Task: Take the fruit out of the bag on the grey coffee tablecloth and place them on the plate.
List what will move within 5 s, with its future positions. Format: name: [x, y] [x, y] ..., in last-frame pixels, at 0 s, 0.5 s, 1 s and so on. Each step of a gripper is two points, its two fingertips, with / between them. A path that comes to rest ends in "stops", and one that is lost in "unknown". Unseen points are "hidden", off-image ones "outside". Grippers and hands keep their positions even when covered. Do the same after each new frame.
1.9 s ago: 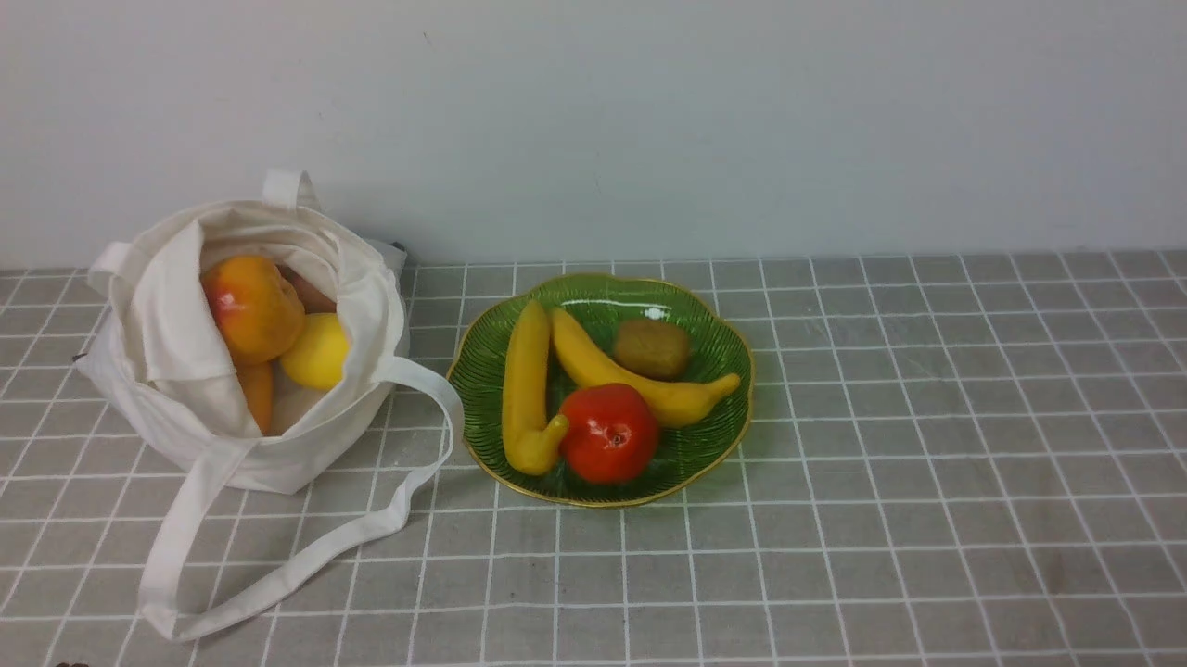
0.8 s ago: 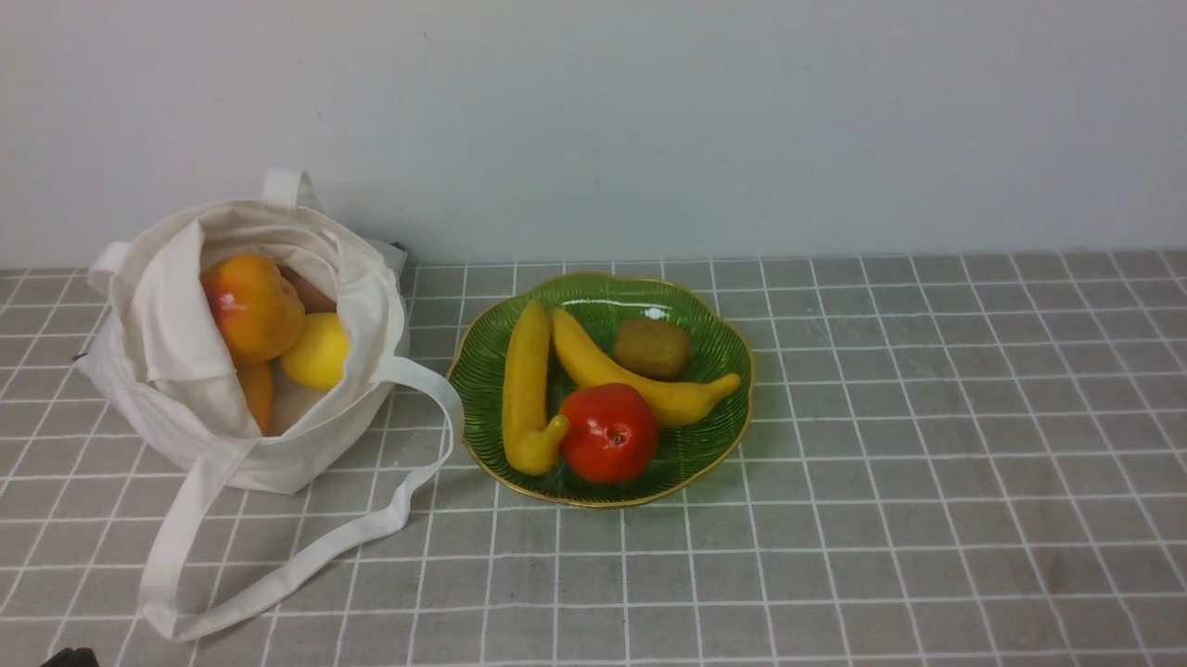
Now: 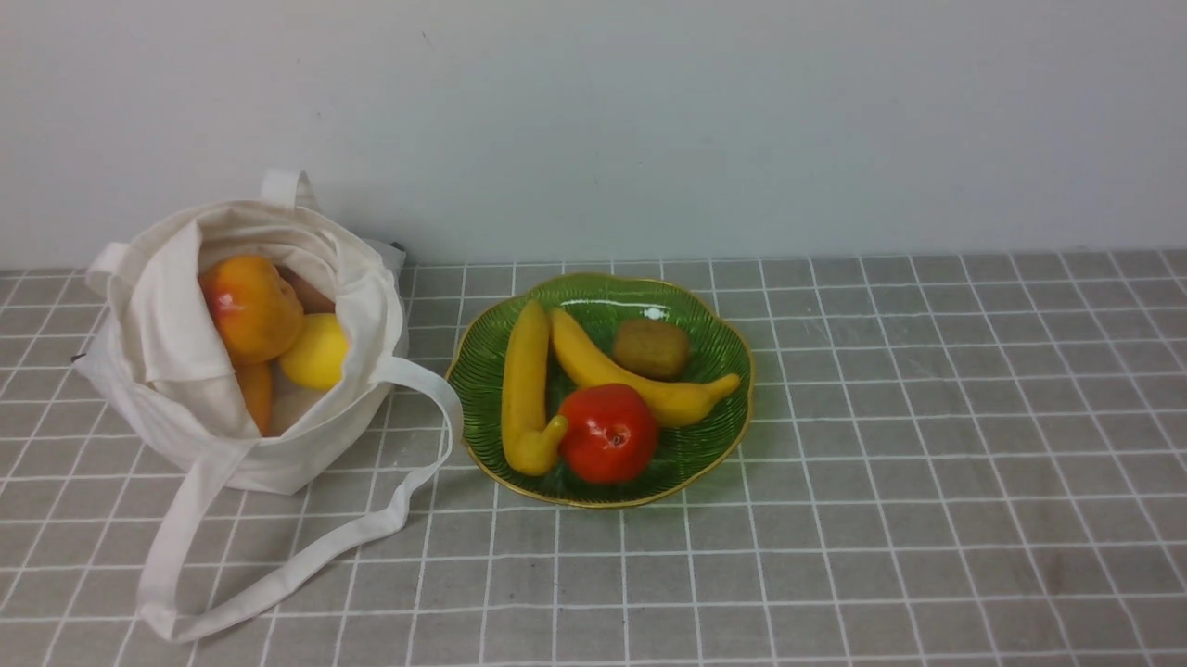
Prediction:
orange-red peach: [252, 309] [252, 309] [252, 309] [252, 309] [249, 309] [241, 309] [235, 311] [232, 314] [291, 307] [393, 295] [619, 259]
robot's left gripper: outside [157, 435]/[157, 435] [227, 326]/[228, 326] [220, 244]/[285, 271] [249, 240]/[326, 286] [217, 262]/[286, 319] [188, 283]/[262, 327] [188, 284]/[253, 326] [240, 276]/[308, 321] [364, 276]/[439, 315] [568, 258]/[634, 299]

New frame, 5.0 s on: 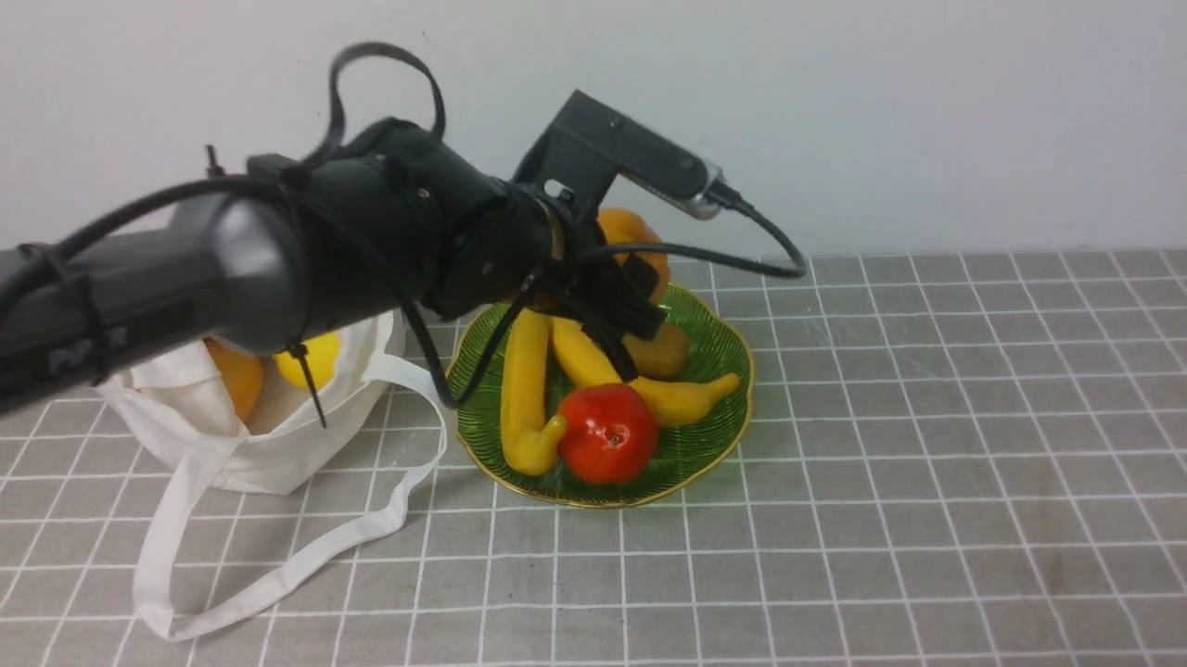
orange-red peach: [619, 259] [614, 321] [594, 310] [616, 313] [612, 322] stops
brown kiwi: [651, 346] [651, 346] [651, 346] [686, 359] stops
robot's left gripper: [568, 258]/[634, 299] [575, 310]/[630, 357] [540, 233]/[611, 286] [216, 9]/[217, 9] outside outside outside outside outside stops

